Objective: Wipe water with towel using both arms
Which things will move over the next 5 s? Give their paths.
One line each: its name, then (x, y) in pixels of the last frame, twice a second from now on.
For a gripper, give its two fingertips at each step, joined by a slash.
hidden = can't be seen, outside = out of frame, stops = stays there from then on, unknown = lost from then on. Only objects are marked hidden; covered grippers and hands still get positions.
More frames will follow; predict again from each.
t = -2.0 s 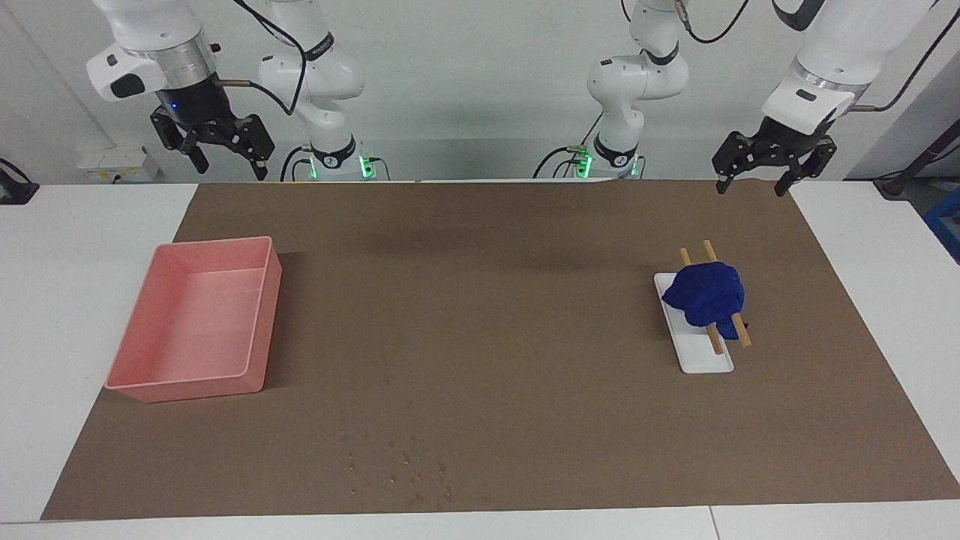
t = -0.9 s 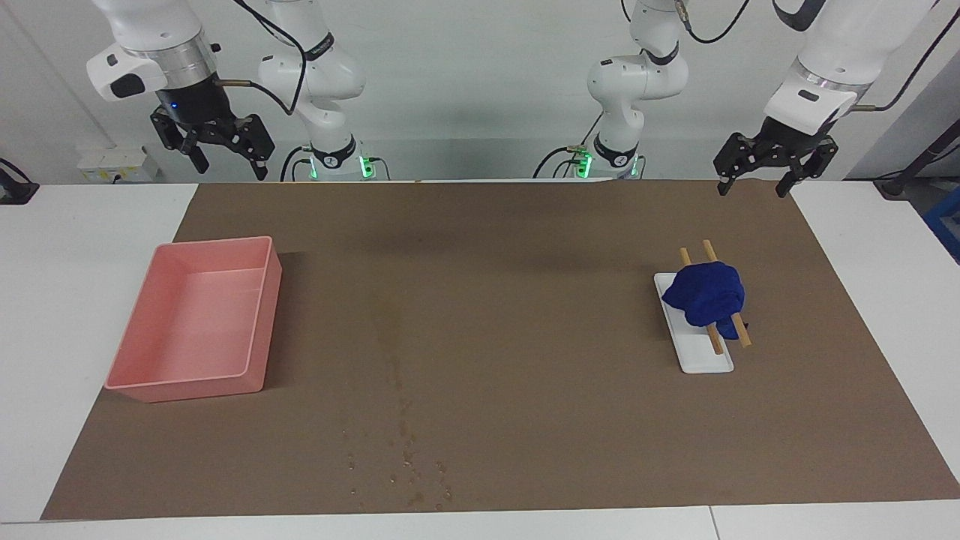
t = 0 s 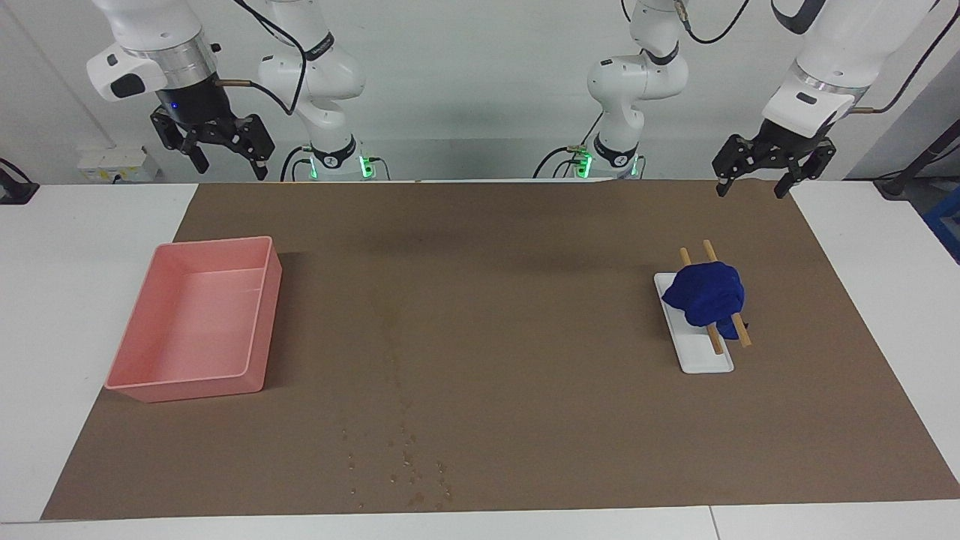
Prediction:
blue towel: (706, 295) (706, 295) (706, 296) (706, 296) (705, 297) (703, 281) (694, 240) (614, 219) (535, 235) (496, 224) (481, 220)
robot's left gripper: (724, 192)/(779, 193) (725, 209)/(779, 208) (720, 265)/(767, 259) (710, 290)/(752, 283) (726, 292)/(738, 289) (737, 280)/(746, 278) (723, 228)/(728, 225) (646, 206)/(645, 201) (560, 214)/(557, 207) (503, 196)/(500, 189) (505, 196)/(502, 189)
robot's right gripper: (206, 169)/(261, 176) (206, 169)/(261, 176) (206, 169)/(261, 176) (206, 168)/(261, 175) (207, 169)/(262, 175) (210, 169)/(265, 175) (237, 169)/(289, 174) (331, 171)/(373, 177) (436, 177)/(462, 192) (476, 194)/(498, 211) (483, 203)/(495, 212)

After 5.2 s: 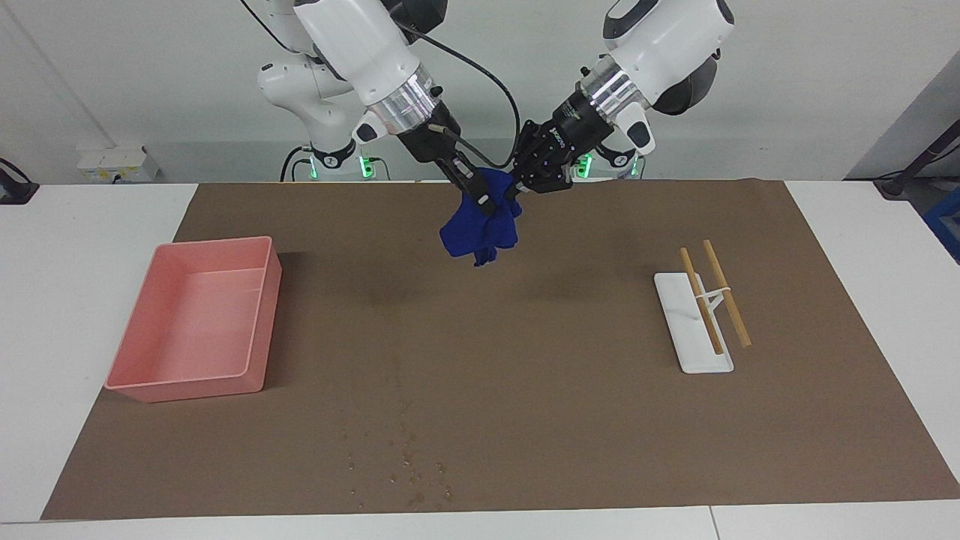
blue towel: (480, 220) (468, 230) (408, 280) (375, 344) (381, 355) (379, 329) (377, 301) (381, 283) (392, 287) (399, 330) (398, 376)
robot's left gripper: (505, 197)/(501, 190) (519, 206)/(505, 181) (570, 228)/(570, 202) (647, 239)/(676, 226) (698, 211)/(749, 211) (697, 197)/(750, 201) stops
robot's right gripper: (485, 207)/(491, 212) (474, 216)/(478, 218) (409, 265)/(416, 266) (379, 341)/(385, 342) (383, 341)/(389, 342) (379, 309)/(385, 309) (376, 284)/(382, 285) (393, 255)/(398, 256) (406, 281)/(412, 282) (411, 328)/(417, 329) (412, 380)/(418, 381)

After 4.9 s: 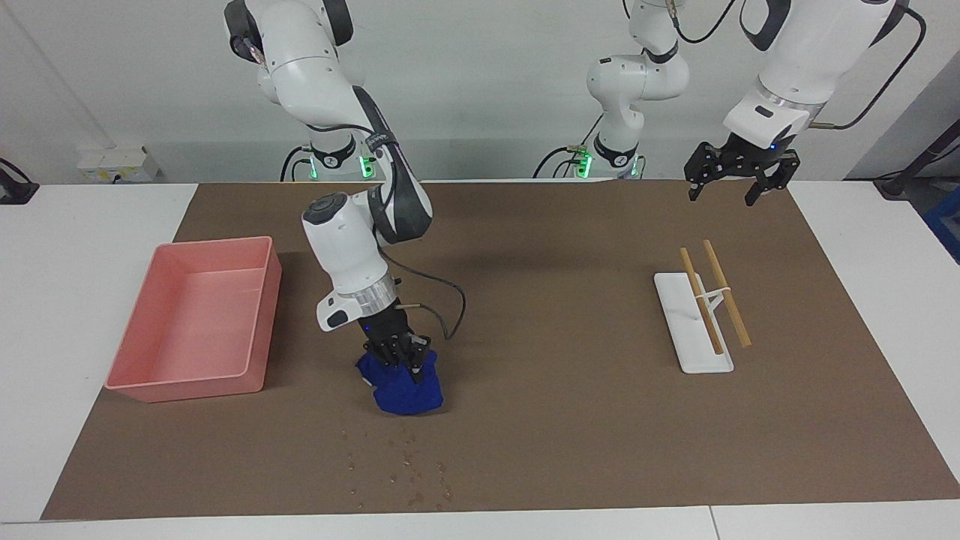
blue towel: (402, 381) (369, 341) (261, 262) (211, 268) (230, 288) (241, 295) stops
robot's right gripper: (412, 379)/(418, 380) (367, 326)/(373, 327) (250, 243)/(257, 243) (198, 256)/(205, 256) (233, 285)/(239, 284) (227, 280)/(263, 279) (226, 239)/(273, 242) (257, 223)/(310, 229) (232, 199)/(285, 208) (222, 190)/(275, 200) (228, 192)/(282, 198)

